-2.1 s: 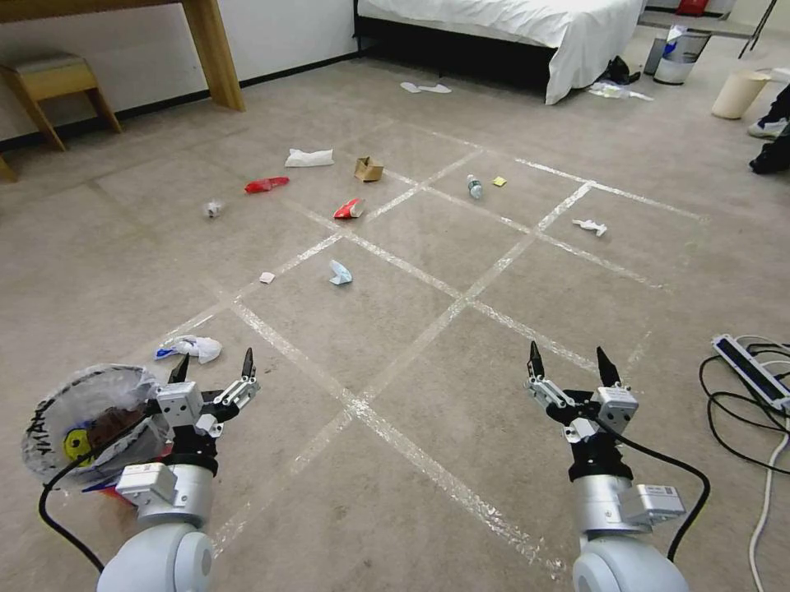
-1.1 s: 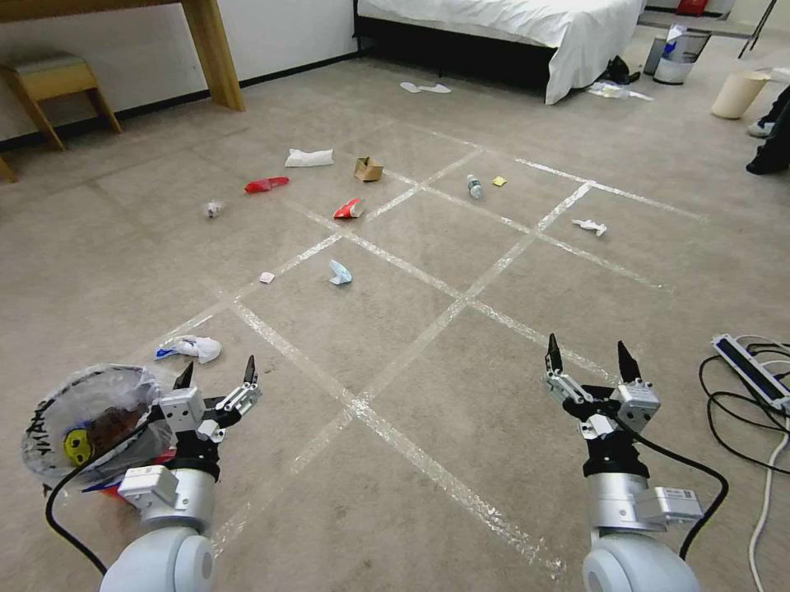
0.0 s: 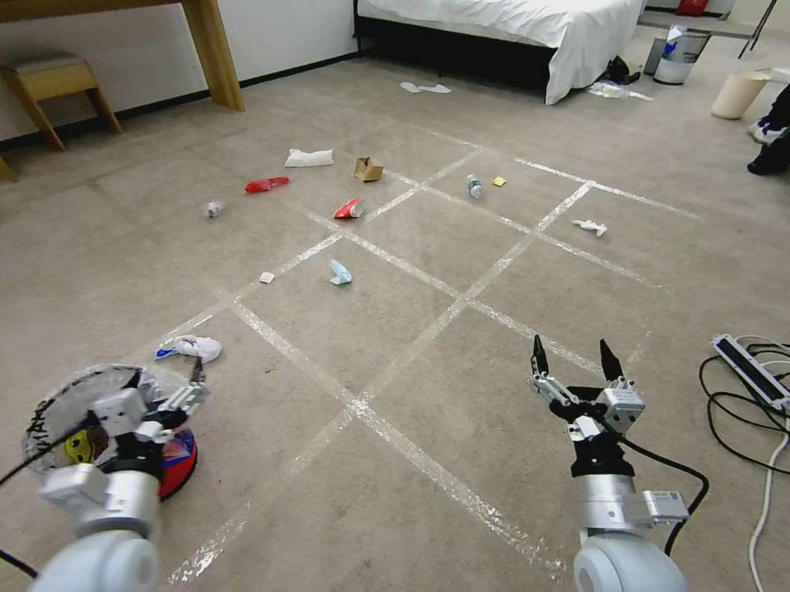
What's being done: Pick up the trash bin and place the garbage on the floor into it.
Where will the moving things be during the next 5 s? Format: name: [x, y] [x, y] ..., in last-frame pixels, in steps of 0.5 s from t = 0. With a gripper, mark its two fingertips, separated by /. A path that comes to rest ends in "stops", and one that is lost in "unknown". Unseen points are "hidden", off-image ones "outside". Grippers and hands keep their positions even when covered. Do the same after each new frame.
red trash bin with plastic liner: [111, 434] [111, 434] [111, 434] [111, 434] [111, 434] [112, 435] [112, 436] [118, 436] [127, 435] [170, 412] [217, 413]
robot's left gripper: [149, 377]/[212, 362] [52, 401]/[112, 377] [20, 426]/[75, 399] outside/[54, 407] outside/[46, 424] [25, 443]/[76, 416] [49, 441]/[86, 424] [60, 446]/[70, 442] [70, 436]/[71, 436] [105, 412]/[106, 412] [159, 423]/[160, 422]
robot's right gripper: [604, 345]/[539, 339] [605, 345]/[540, 338] [613, 345]/[547, 337] [614, 349]/[548, 340] [618, 350]/[552, 341] [624, 351]/[559, 340] [621, 349]/[557, 338] [618, 349]/[554, 338] [620, 348]/[556, 337] [634, 347]/[568, 336] [627, 342]/[562, 333]

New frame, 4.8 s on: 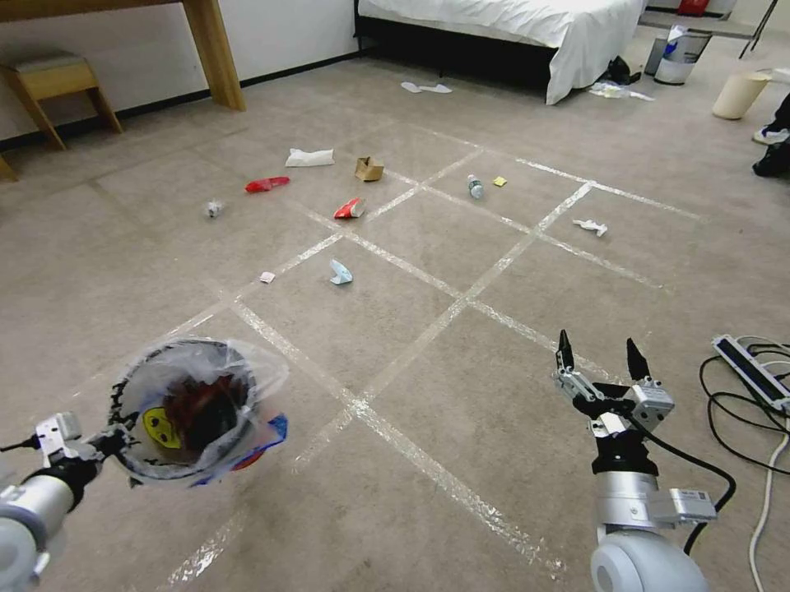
red trash bin with plastic liner: [197, 411] [246, 416] [242, 438] [237, 445] [228, 444] [226, 439] [225, 436] [223, 434] [219, 432] stops
light blue face mask: [341, 273] [341, 273] [341, 273] [341, 273] [339, 274] [337, 295] [334, 326] [329, 359] [323, 399] [318, 438] [317, 455]
red paper bag: [349, 208] [349, 208] [349, 208] [349, 208] [349, 210] [348, 223] [346, 243] [344, 263] [341, 286] [338, 308] [337, 318]
robot's left gripper: [134, 415]/[134, 415] [183, 426]/[184, 425] [177, 446]/[177, 446] [173, 454]/[174, 454] [163, 455]/[163, 455] [160, 452]/[161, 451] [160, 447]/[160, 447] [157, 446]/[157, 446] [151, 446]/[151, 445] stops
robot's right gripper: [632, 344]/[565, 334] [619, 342]/[554, 334] [594, 349]/[531, 342] [597, 345]/[534, 339] [615, 338]/[549, 334] [609, 338]/[543, 336] [604, 340]/[539, 337] [601, 340]/[536, 337] stops

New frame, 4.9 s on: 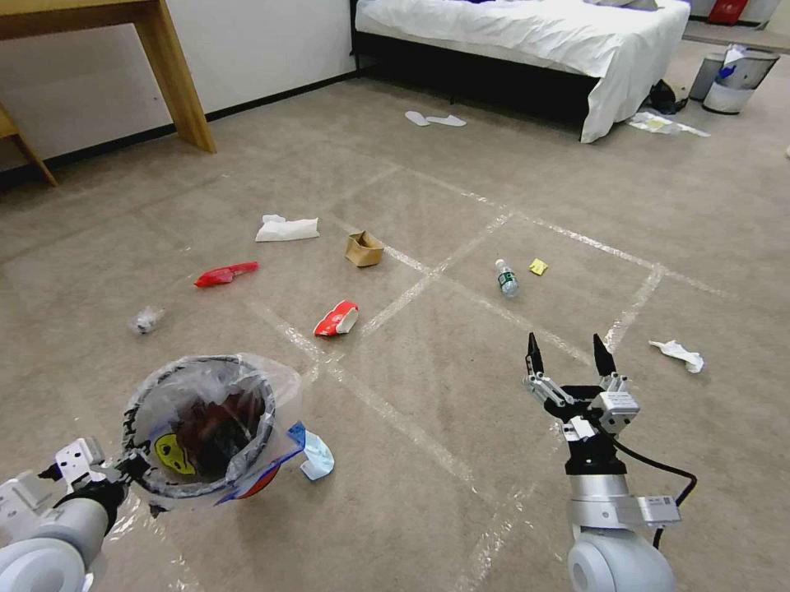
red trash bin with plastic liner: [212, 430] [217, 427] [200, 429] [185, 437] [172, 439] [156, 437] [144, 438] [144, 435] [148, 433] stops
robot's left gripper: [147, 444]/[147, 444] [151, 441]/[152, 440] [132, 446]/[132, 445] [120, 459]/[120, 459] [109, 464]/[109, 464] [81, 464]/[82, 463] [68, 464]/[68, 463] [74, 459]/[74, 458] [74, 458]/[75, 458] [80, 459]/[80, 459] [79, 462]/[79, 462]
robot's right gripper: [598, 339]/[534, 337] [584, 339]/[522, 337] [496, 345]/[446, 344] [390, 404]/[347, 400] [354, 436]/[311, 439] [351, 455]/[308, 463] [353, 459]/[310, 468] [348, 455]/[307, 463] [342, 458]/[312, 465] [327, 471]/[312, 475] [315, 476]/[312, 476]

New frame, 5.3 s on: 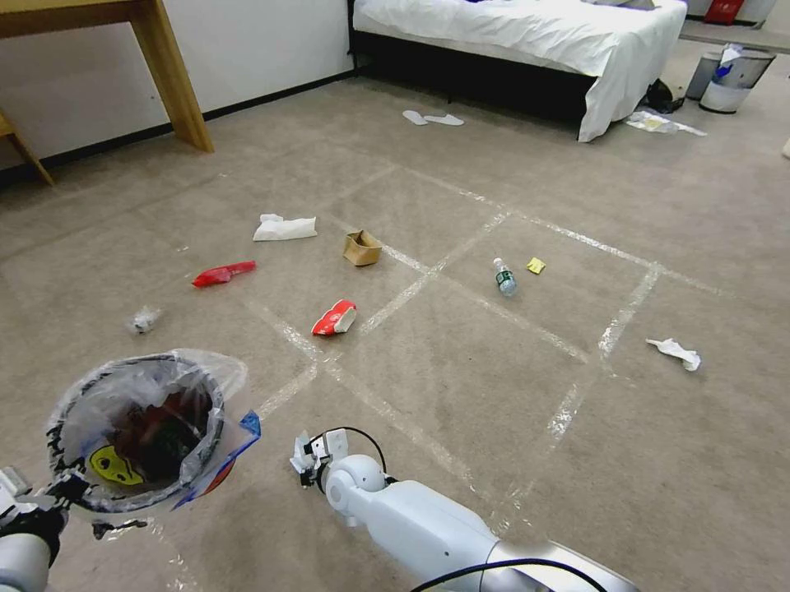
red trash bin with plastic liner: [153, 437] [177, 417] [201, 407] [201, 404] [197, 402] [196, 403] [189, 405] [173, 406] [169, 406] [160, 408] [160, 407]
light blue face mask: [305, 454] [311, 381] [300, 272] [219, 316] [195, 363] [215, 432] [221, 405] [203, 406] [200, 406] [193, 409] [193, 408]
red paper bag: [334, 318] [334, 318] [334, 318] [334, 318] [334, 318] [334, 318] [334, 318] [334, 318] [334, 321] [333, 333] [331, 362]
robot's left gripper: [79, 462]/[80, 462] [97, 447]/[97, 446] [140, 423]/[141, 423] [134, 420]/[135, 420] [134, 418]/[134, 418] [132, 420]/[132, 420] [127, 421]/[128, 421] [103, 426]/[104, 426] [100, 428]/[100, 428] [89, 432]/[90, 432] [88, 432]/[88, 431]
robot's right gripper: [311, 468]/[308, 469] [298, 410]/[298, 410] [304, 274]/[304, 274] [210, 335]/[210, 335] [206, 378]/[199, 382] [225, 373]/[179, 398] [252, 303]/[187, 320] [460, 221]/[407, 233] [592, 262]/[527, 268] [573, 278]/[511, 285] [568, 282]/[506, 289]

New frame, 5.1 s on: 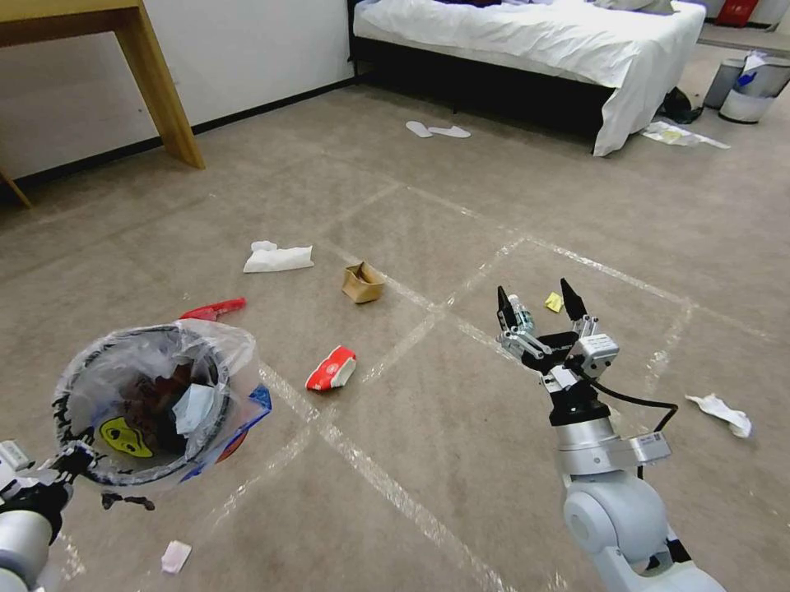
red trash bin with plastic liner: [160, 407] [159, 407] [158, 408] [155, 408] [143, 413] [133, 414] [124, 413] [125, 412] [126, 412] [128, 414] [142, 411]
light blue face mask: [194, 408] [192, 409] [191, 409] [189, 410] [180, 415] [171, 415] [164, 414] [166, 412] [167, 412] [168, 414] [179, 413]
red paper bag: [331, 369] [329, 392] [327, 414] [326, 428] [326, 428] [326, 428] [326, 428] [326, 428] [329, 428] [330, 426] [341, 392]
robot's left gripper: [89, 432]/[90, 431] [86, 433]/[87, 433] [86, 432]/[86, 432] [86, 434]/[87, 434] [72, 442]/[73, 442] [59, 444]/[60, 444] [52, 442]/[53, 441] [53, 441]/[54, 441] [56, 441]/[56, 440] [56, 443]/[57, 442] [68, 440]/[68, 440]
robot's right gripper: [567, 283]/[504, 290] [558, 285]/[496, 292] [545, 288]/[485, 294] [458, 327]/[411, 321] [367, 425]/[323, 414] [355, 439]/[314, 429] [369, 444]/[330, 435] [362, 441]/[327, 433] [348, 439]/[335, 436] [339, 440]/[339, 440] [328, 408]/[328, 408]

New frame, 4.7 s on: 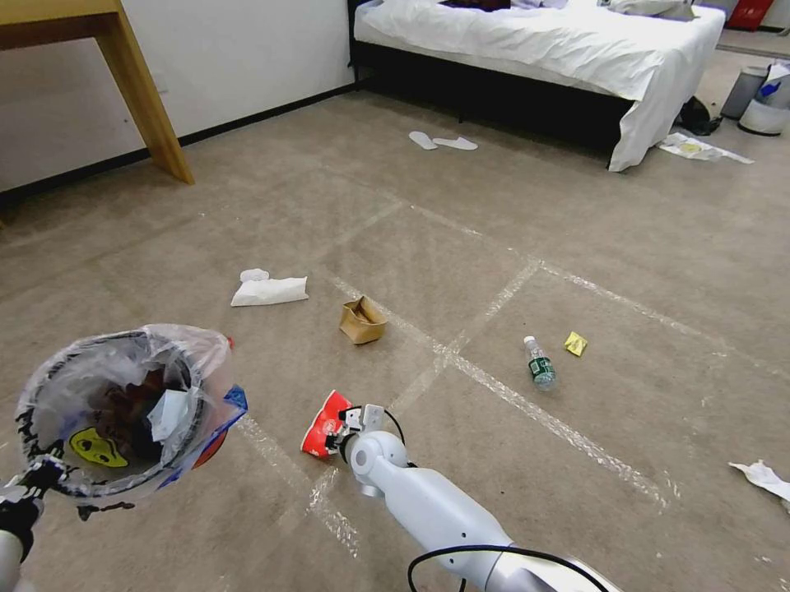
red trash bin with plastic liner: [130, 414] [151, 409] [174, 406] [210, 404] [215, 407] [212, 405] [212, 405] [212, 405] [215, 407] [217, 410] [220, 412]
light blue face mask: [169, 414] [186, 412] [211, 408] [244, 409] [249, 411] hidden hidden hidden hidden hidden hidden
red paper bag: [330, 426] [348, 370] [359, 292] [335, 262] [254, 317] [199, 385] [198, 380] [198, 376] [210, 384] [226, 395] [238, 403]
robot's left gripper: [59, 444]/[60, 444] [78, 438]/[79, 437] [108, 429]/[109, 429] [144, 421]/[145, 420] stops
robot's right gripper: [332, 434]/[332, 434] [348, 391]/[348, 391] [367, 309]/[367, 309] [353, 285]/[353, 285] [275, 345]/[275, 345] [218, 415]/[218, 415] [207, 417]/[207, 417] [214, 395]/[214, 395] [214, 396]/[211, 398] [230, 393]/[193, 412] [245, 385]/[183, 414]

